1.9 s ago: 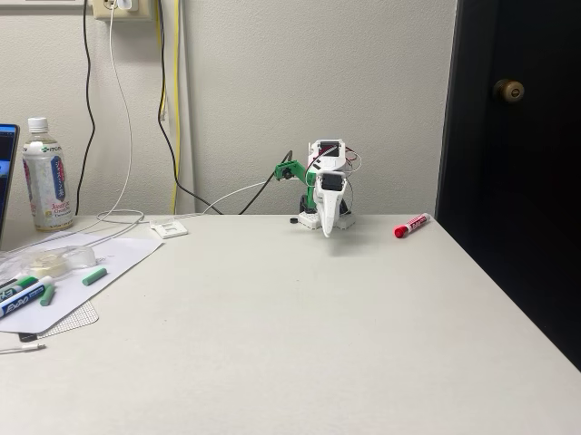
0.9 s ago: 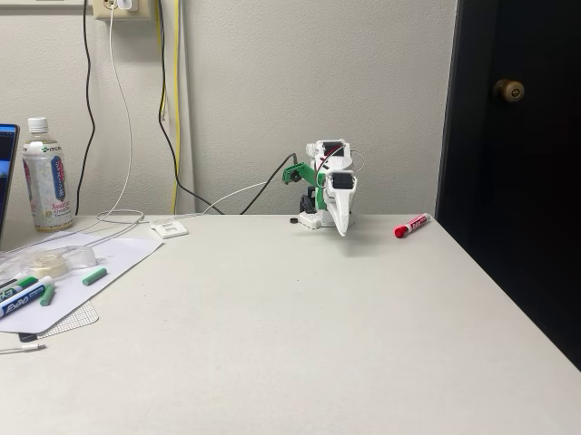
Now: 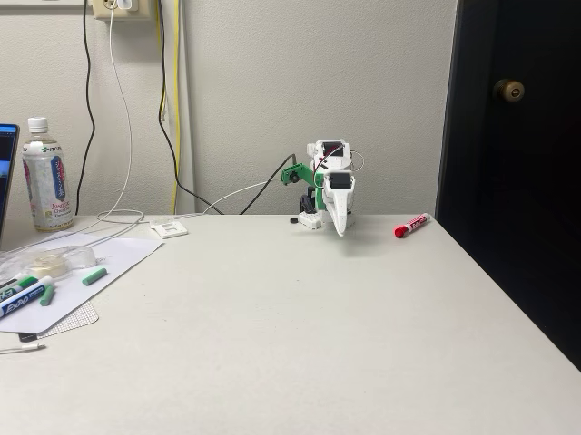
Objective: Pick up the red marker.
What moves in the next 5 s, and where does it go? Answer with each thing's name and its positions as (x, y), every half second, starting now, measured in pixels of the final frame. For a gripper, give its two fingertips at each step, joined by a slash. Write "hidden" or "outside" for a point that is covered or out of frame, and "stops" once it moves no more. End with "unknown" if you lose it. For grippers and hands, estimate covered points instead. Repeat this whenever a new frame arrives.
white robot gripper: (340, 235)/(341, 236) (340, 231)/(341, 231) (340, 216)/(341, 216) (340, 184)/(341, 184) (340, 152)/(341, 152) (344, 130)/(346, 129) (357, 124)/(359, 122) (382, 124)/(385, 122) (417, 127)/(419, 125) (436, 134)/(438, 132) (431, 146)/(433, 145)

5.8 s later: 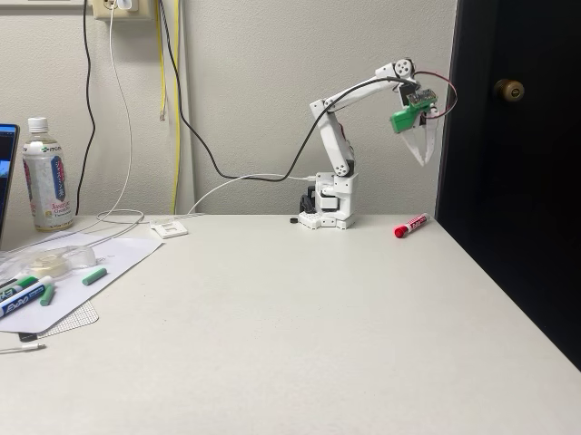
white robot gripper: (423, 166)/(425, 165) (405, 176)/(408, 175) (404, 180)/(407, 179) (399, 185)/(406, 184) (402, 194)/(417, 191) (405, 200)/(425, 196) (404, 202)/(428, 201) (401, 206)/(428, 208) (398, 212)/(428, 217) (402, 218)/(433, 222) (408, 223)/(436, 226)

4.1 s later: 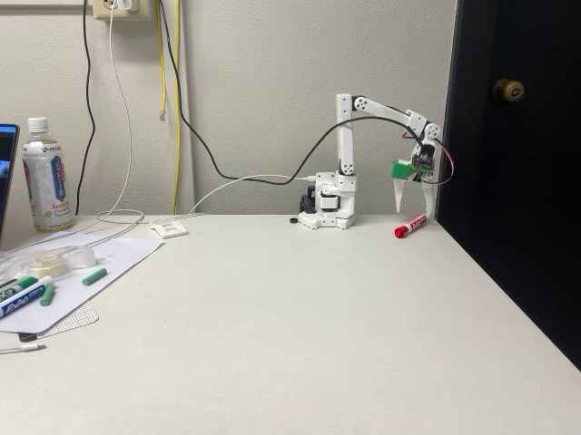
red marker: (412, 226) (412, 226) (413, 226) (414, 227) (415, 224) (418, 216) (432, 200) (450, 183) (462, 167) (455, 153) (426, 140)
white robot gripper: (398, 213)/(428, 218) (403, 219)/(434, 223) (410, 223)/(435, 226) (410, 223)/(426, 225) (410, 219)/(422, 220) (414, 207)/(426, 207) (427, 190)/(439, 191) (442, 175)/(455, 174) (453, 162)/(466, 158) (448, 150)/(462, 145) (425, 137)/(439, 132)

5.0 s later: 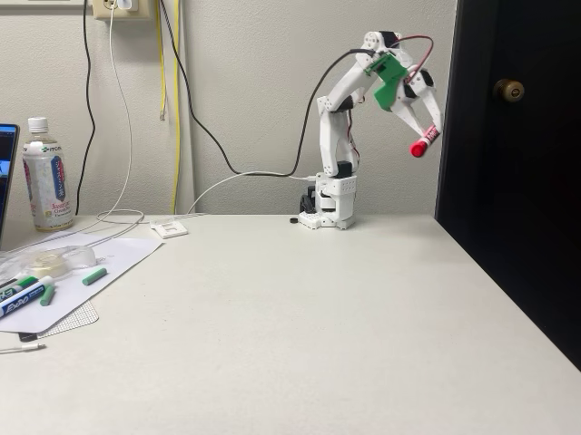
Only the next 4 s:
red marker: (426, 140) (375, 121) (347, 124) (320, 127) (305, 136) (310, 155) (314, 173) (315, 181) (315, 187)
white robot gripper: (425, 137)/(439, 132) (384, 121)/(397, 117) (361, 125)/(369, 120) (338, 128)/(342, 122) (325, 137)/(327, 131) (329, 155)/(330, 150) (332, 173)/(334, 168) (333, 181)/(335, 175) (333, 186)/(335, 180)

